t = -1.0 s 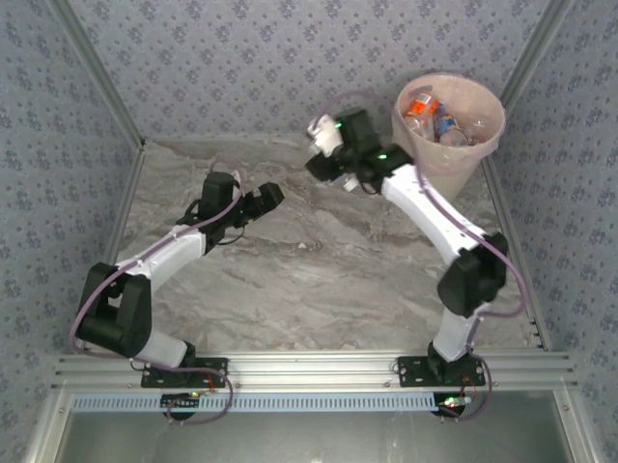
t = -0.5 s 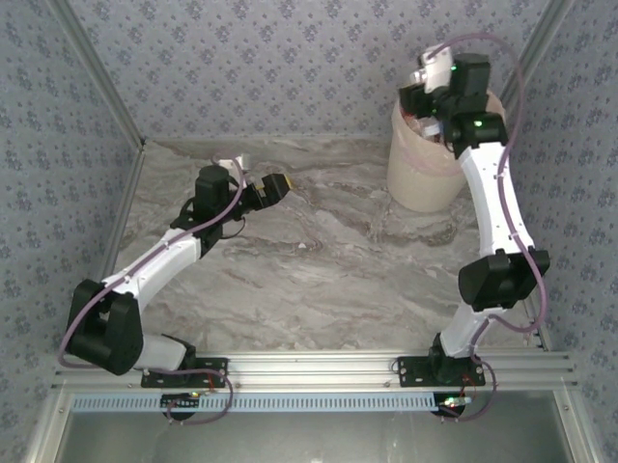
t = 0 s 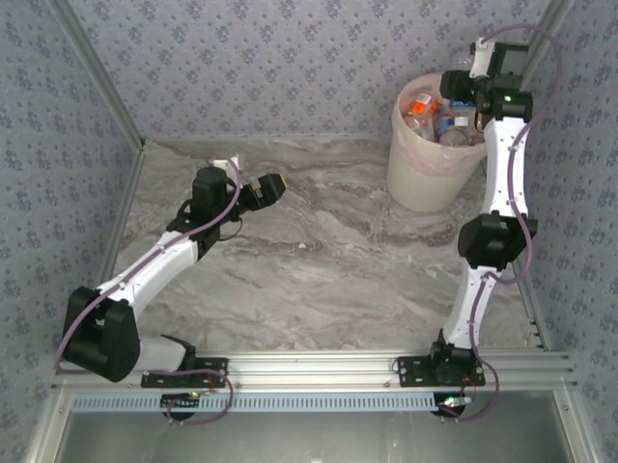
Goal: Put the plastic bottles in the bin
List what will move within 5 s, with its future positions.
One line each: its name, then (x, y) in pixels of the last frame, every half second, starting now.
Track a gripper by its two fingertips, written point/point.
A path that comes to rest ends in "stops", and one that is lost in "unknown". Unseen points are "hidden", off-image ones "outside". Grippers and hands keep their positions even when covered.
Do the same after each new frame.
clear bottle with blue label: (463, 89) (461, 95) (459, 101) (457, 107) (458, 109) hidden hidden hidden (457, 110) stops
robot's left gripper: (260, 189)/(283, 180) (258, 190)/(281, 181) (256, 190)/(280, 181) (254, 195)/(279, 185) (243, 198)/(267, 187) (232, 205)/(257, 192) (210, 204)/(236, 190) (128, 236)/(159, 211) (137, 246)/(168, 228) (169, 228)/(201, 222) (167, 227)/(199, 220)
robot's right gripper: (448, 80)/(473, 81) (451, 82)/(488, 87) (423, 78)/(460, 81) (426, 83)/(460, 90) (436, 69)/(474, 75) (433, 93)/(465, 96) (435, 89)/(476, 93) (433, 168)/(469, 178) (428, 220)/(461, 231) (420, 216)/(452, 222) (414, 221)/(446, 225)

